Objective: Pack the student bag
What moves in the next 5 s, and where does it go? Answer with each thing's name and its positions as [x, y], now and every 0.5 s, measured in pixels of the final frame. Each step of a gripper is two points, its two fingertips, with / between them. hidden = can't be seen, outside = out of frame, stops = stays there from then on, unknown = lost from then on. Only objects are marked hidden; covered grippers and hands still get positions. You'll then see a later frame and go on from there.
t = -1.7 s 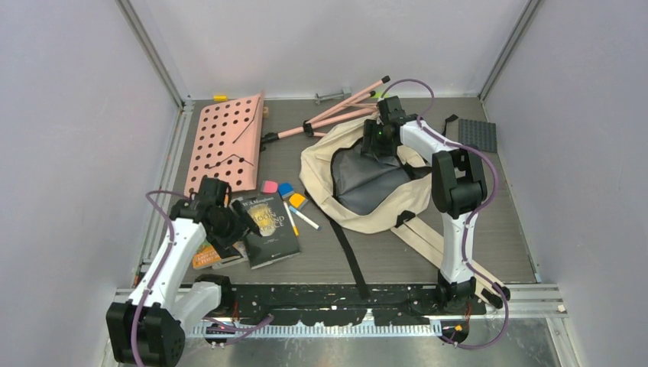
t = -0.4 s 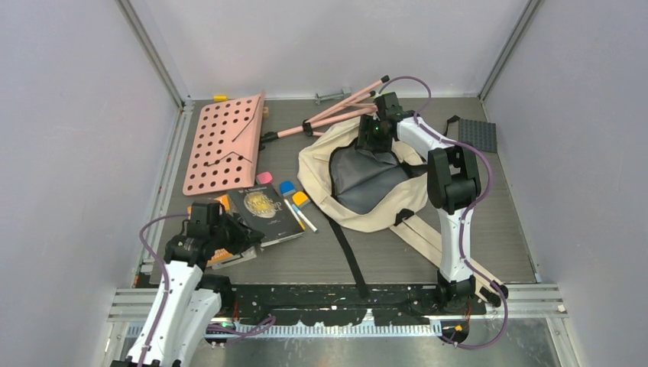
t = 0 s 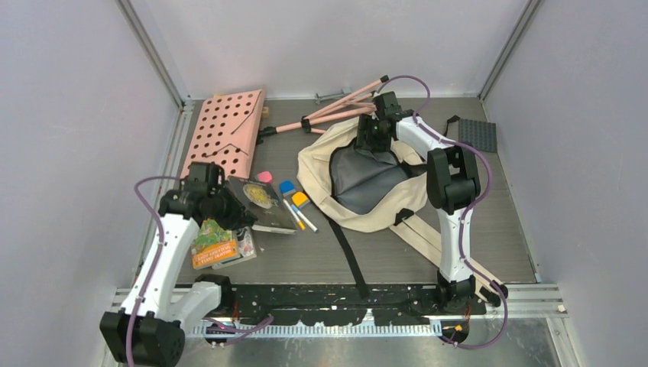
black book with gold emblem: [260, 206] [258, 212] [269, 214] [282, 208] [286, 202] [288, 196] [284, 193] [288, 165] [343, 155] [349, 165] [355, 165]
white marker with yellow cap: [294, 214] [294, 214] [294, 214] [299, 212] [302, 209] stops
white marker with blue cap: [305, 218] [305, 218] [305, 218] [313, 227] [317, 229] stops
robot's left gripper: [251, 221]/[253, 219] [243, 221]/[246, 219] [259, 224]/[262, 223] [266, 224]/[274, 222] [271, 217]/[281, 214] [277, 204]/[288, 199] [280, 193]/[282, 192] [282, 173]/[286, 172] [331, 164]/[335, 163] [337, 174]/[340, 173] [339, 166]/[341, 165]
robot's right gripper: [355, 148]/[371, 151] [355, 149]/[371, 151] [355, 149]/[371, 151] [355, 149]/[371, 152] [355, 149]/[371, 152] [355, 149]/[371, 152] [356, 151]/[373, 152] [355, 139]/[374, 140] [359, 140]/[377, 142] [367, 132]/[383, 138] [361, 132]/[372, 137]

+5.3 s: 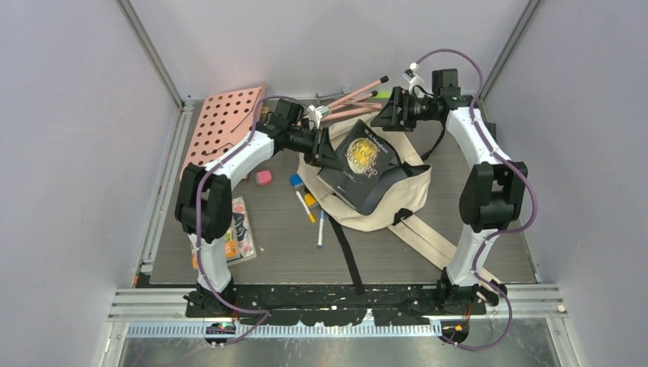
black book with gold emblem: [357, 165] [363, 166] [366, 166] [370, 155] [390, 146] [399, 170] [399, 175] [398, 172] [391, 164] [381, 166] [368, 167]
robot's left gripper: [340, 168]/[343, 167] [345, 166]/[347, 165] [349, 168]/[351, 167] [346, 158]/[350, 156] [323, 141]/[339, 138] [340, 163]/[348, 162] [349, 141]/[350, 141] [355, 124]/[356, 124] [360, 123]/[361, 123] [363, 125]/[364, 125] [364, 130]/[364, 129]
robot's right gripper: [371, 125]/[382, 128] [375, 135]/[385, 138] [374, 140]/[382, 143] [383, 126]/[383, 127] [416, 122]/[418, 124] [420, 153]/[423, 156] [425, 162]/[428, 166] [427, 165]/[428, 170] [416, 153]/[418, 157] [412, 163]/[413, 167] [391, 162]/[397, 172]

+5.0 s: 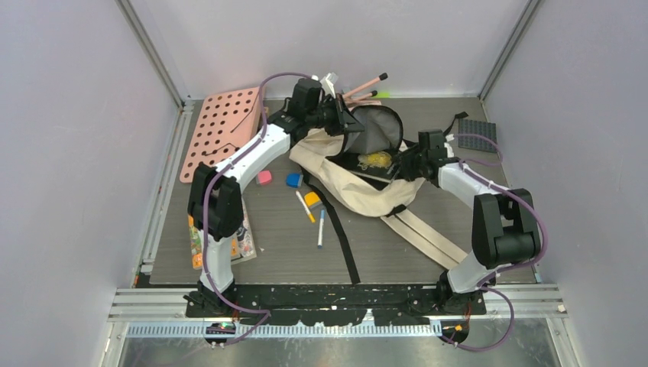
black book with gold emblem: [369, 166] [368, 171] [368, 176] [367, 179] [365, 180] [365, 185] [364, 189] hidden hidden hidden hidden
orange Treehouse book: [214, 233] [214, 233] [214, 233] [214, 233] [214, 233] [214, 233] [214, 233] [214, 233] [214, 233] [224, 231] [256, 228]
Little Women book: [229, 233] [229, 233] [229, 233] [229, 233] [229, 233] [229, 233] [229, 233] [229, 233] [229, 233] [239, 233] [271, 233]
robot's left gripper: [364, 129]/[364, 129] [362, 136]/[363, 136] [361, 138]/[362, 138] [359, 139]/[360, 139] [339, 134]/[340, 134] [337, 140]/[341, 139] [298, 156]/[319, 151] [206, 202]/[227, 182] [184, 230]/[199, 205] [203, 223]/[219, 201] [238, 220]/[256, 200]
robot's right gripper: [392, 160]/[397, 170] [394, 164]/[405, 177] [407, 163]/[423, 172] [403, 192]/[404, 193] [408, 183]/[408, 183] [400, 176]/[418, 182] [409, 137]/[430, 144] [393, 131]/[412, 137] [389, 129]/[408, 135] [389, 130]/[407, 136] [378, 137]/[396, 139]

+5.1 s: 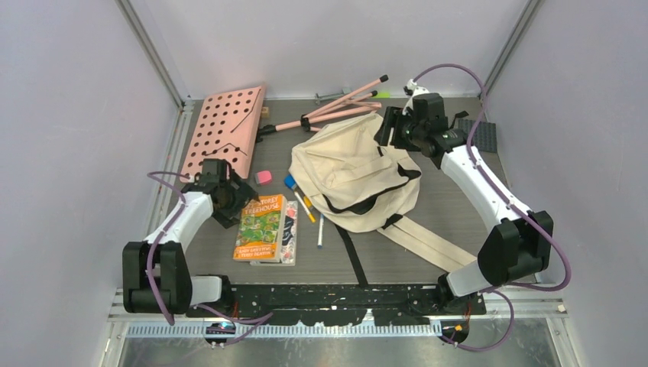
orange Treehouse book: [259, 228] [260, 229] [266, 228] [277, 224] [271, 216] [265, 214] [264, 214] [270, 215] [277, 216] [274, 216] [270, 215]
robot's left gripper: [239, 220]/[257, 200] [235, 229]/[257, 209] [244, 242]/[265, 221] [256, 227]/[258, 226] [247, 207]/[250, 205] [243, 200]/[247, 200] [255, 206]/[259, 207] [265, 209]/[270, 210] [265, 209]/[271, 209] [252, 208]/[258, 209] [257, 218]/[267, 219]
robot's right gripper: [376, 138]/[394, 139] [329, 150]/[345, 148] [317, 168]/[333, 165] stops

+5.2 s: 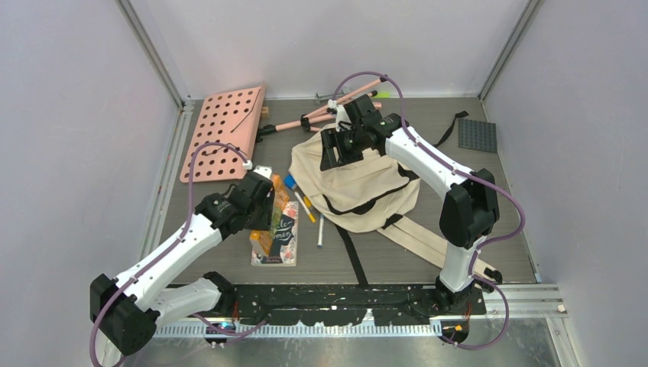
orange Treehouse book: [269, 215] [274, 202] [305, 187] [340, 177] [346, 176] [354, 168] [399, 134] [444, 159] [433, 176] [410, 175] [399, 171]
robot's left gripper: [257, 220]/[268, 222] [262, 219]/[268, 220] [298, 189]/[304, 188] [328, 182]/[331, 181] [331, 184]/[333, 183] [330, 181]/[334, 179] [355, 170]/[371, 178] [367, 190]/[383, 206] [373, 175]/[374, 175] [370, 145]/[371, 145] [372, 148]/[373, 148]
robot's right gripper: [322, 169]/[337, 165] [322, 168]/[338, 164] [347, 124]/[363, 126] [350, 141]/[358, 140] [353, 149]/[356, 150] [353, 142]/[354, 143] [419, 111]/[424, 113] [461, 144]/[468, 147] [451, 157]/[458, 161] [431, 161]/[436, 166] [419, 160]/[421, 165]

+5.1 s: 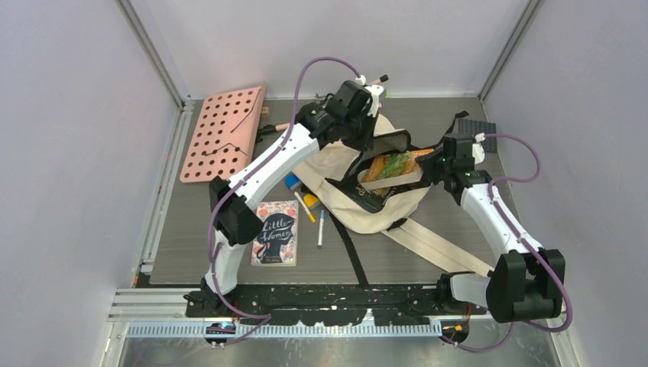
orange Treehouse book: [398, 170] [384, 167] [377, 176] [378, 176] [378, 177] [377, 180] hidden hidden hidden hidden hidden
robot's left gripper: [372, 148]/[373, 148] [375, 149]/[376, 149] [373, 156]/[374, 157] [374, 156]/[375, 156] [374, 156]/[374, 157] [343, 162]/[367, 168] [278, 182]/[306, 180] [244, 225]/[270, 213] [250, 233]/[271, 221] [255, 227]/[270, 220] [258, 227]/[267, 223]
robot's right gripper: [417, 160]/[420, 165] [395, 158]/[398, 163] [385, 169]/[396, 182] [385, 173]/[389, 178] [377, 167]/[382, 172] [400, 160]/[419, 167] [389, 141]/[410, 144] [304, 180]/[320, 178] [285, 208]/[301, 207] [285, 214]/[301, 213] [281, 212]/[295, 213]

